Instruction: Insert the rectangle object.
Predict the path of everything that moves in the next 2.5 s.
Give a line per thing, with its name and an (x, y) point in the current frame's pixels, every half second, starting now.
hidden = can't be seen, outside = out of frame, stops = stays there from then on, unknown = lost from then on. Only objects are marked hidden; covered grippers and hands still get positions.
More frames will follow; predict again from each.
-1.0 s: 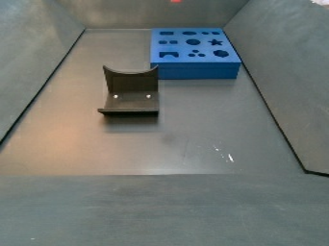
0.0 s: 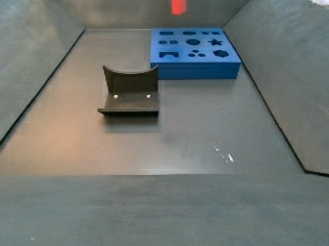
red rectangular peg: (179, 7) (176, 9) (171, 13) (169, 14) (167, 16) (165, 18)

